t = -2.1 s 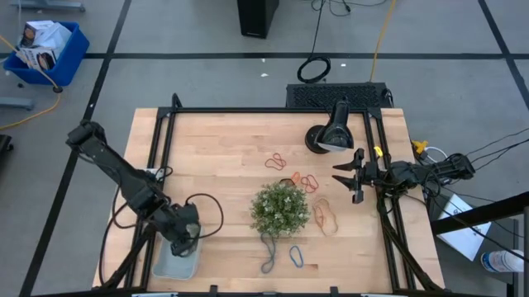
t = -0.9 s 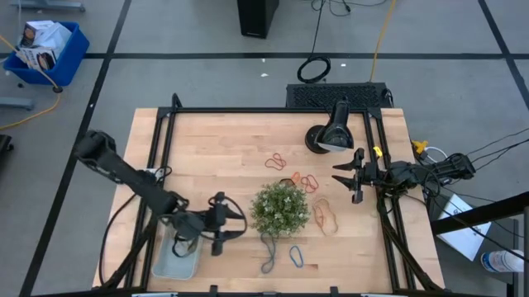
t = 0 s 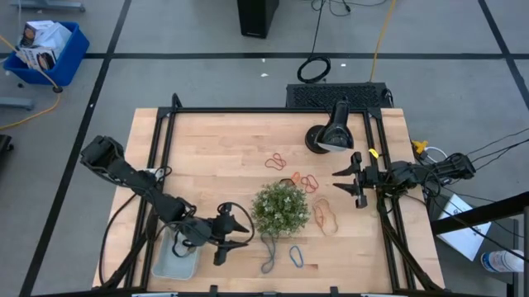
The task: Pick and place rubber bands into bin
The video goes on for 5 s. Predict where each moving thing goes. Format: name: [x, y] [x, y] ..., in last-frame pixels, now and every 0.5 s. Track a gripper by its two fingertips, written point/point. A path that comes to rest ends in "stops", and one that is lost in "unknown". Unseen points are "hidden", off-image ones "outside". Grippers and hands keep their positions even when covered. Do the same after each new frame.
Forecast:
robot's left gripper: [249, 233]/[248, 246] [248, 235]/[247, 248] [247, 240]/[246, 252] [247, 242]/[245, 254] [254, 241]/[249, 255] [265, 248]/[257, 258] [269, 253]/[259, 260] [271, 251]/[261, 255] [273, 246]/[264, 252] [270, 242]/[262, 247] [267, 242]/[264, 245]

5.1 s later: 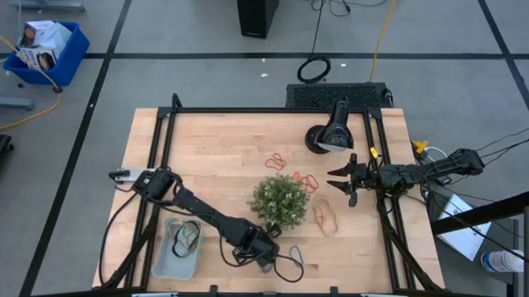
teal rubber band: [268, 252] [267, 256] [258, 258] [239, 251] [216, 237] [202, 235] [196, 240] [197, 243] hidden hidden hidden
robot's left gripper: [266, 243]/[264, 245] [264, 245]/[263, 245] [262, 257]/[261, 257] [242, 240]/[241, 240] [203, 220]/[203, 221] [186, 231]/[186, 231] [176, 240]/[177, 240] [184, 245]/[185, 246] [185, 246]/[185, 246] [187, 242]/[189, 245] [188, 239]/[192, 245]

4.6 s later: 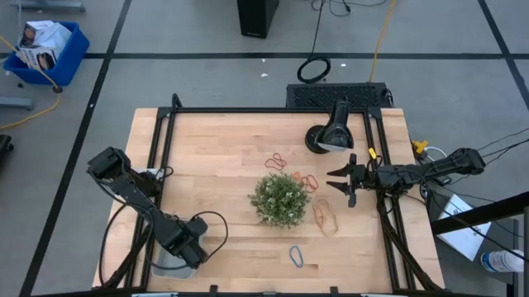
robot's left gripper: [187, 241]/[189, 245] [188, 238]/[193, 245] [187, 240]/[192, 248] [191, 237]/[195, 245] [215, 214]/[219, 223] [238, 225]/[236, 237] [235, 214]/[233, 224] [233, 206]/[232, 216] stops
robot's right gripper: [327, 182]/[327, 174] [327, 182]/[327, 174] [327, 182]/[327, 174] [327, 182]/[327, 174] [327, 182]/[327, 175] [327, 180]/[327, 173] [322, 193]/[321, 186] [320, 228]/[317, 220] [309, 243]/[307, 235] [303, 250]/[301, 242] [295, 255]/[292, 247]

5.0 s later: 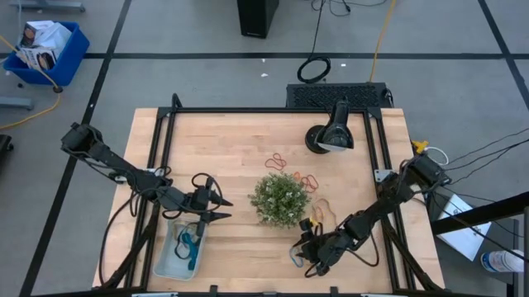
blue rubber band: [296, 257] [296, 257] [296, 257] [297, 257] [300, 253] [309, 239] [302, 210] [296, 196] [289, 185] [285, 176] [286, 177]
robot's left gripper: [233, 206]/[231, 216] [233, 206]/[231, 216] [233, 206]/[231, 216] [233, 206]/[231, 216] [233, 206]/[232, 216] [233, 207]/[232, 216] [237, 200]/[236, 210] [246, 172]/[247, 182] [273, 170]/[274, 178] [290, 173]/[290, 181] [288, 176]/[289, 182]
robot's right gripper: [295, 255]/[292, 247] [293, 252]/[291, 245] [294, 249]/[293, 246] [294, 249]/[294, 249] [296, 244]/[296, 244] [304, 228]/[304, 228] [302, 202]/[302, 202] [293, 164]/[293, 164] [285, 164]/[285, 164] stops

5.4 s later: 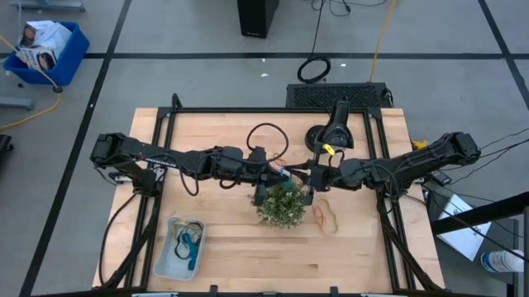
blue rubber band: [286, 177] [280, 177] [276, 177] hidden hidden hidden hidden hidden hidden hidden [191, 238]
robot's left gripper: [288, 178]/[289, 178] [288, 178]/[288, 179] [270, 178]/[270, 178] [225, 189]/[226, 189] [194, 205]/[194, 205] [188, 228]/[189, 228] [190, 239]/[190, 239] [188, 238]/[192, 240] [185, 239]/[189, 242] [195, 221]/[198, 224] [221, 197]/[223, 200]
robot's right gripper: [285, 166]/[285, 166] [285, 169]/[286, 164] [297, 176]/[300, 166] [304, 187]/[306, 177] [306, 189]/[308, 180] [306, 189]/[308, 180] [305, 189]/[307, 180] [305, 189]/[307, 180] [305, 189]/[307, 180] [305, 189]/[307, 180] [308, 197]/[309, 189]

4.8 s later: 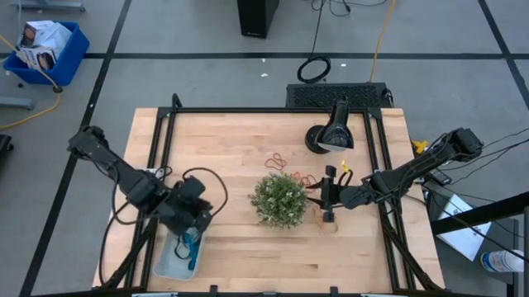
tan rubber band: [326, 217] [326, 217] [326, 217] [326, 217] [326, 217] [326, 217] [327, 217] [327, 216] [325, 207] [322, 198] [313, 186]
robot's left gripper: [211, 204]/[214, 207] [226, 183]/[228, 187] [230, 178]/[232, 182] stops
robot's right gripper: [305, 196]/[306, 188] [318, 196]/[320, 188] [325, 200]/[327, 193] [324, 201]/[326, 194] [323, 203]/[326, 196] [323, 203]/[325, 196] [324, 200]/[325, 198] [325, 199]/[325, 199] [326, 194]/[326, 194] [317, 185]/[317, 185] [314, 173]/[314, 173]

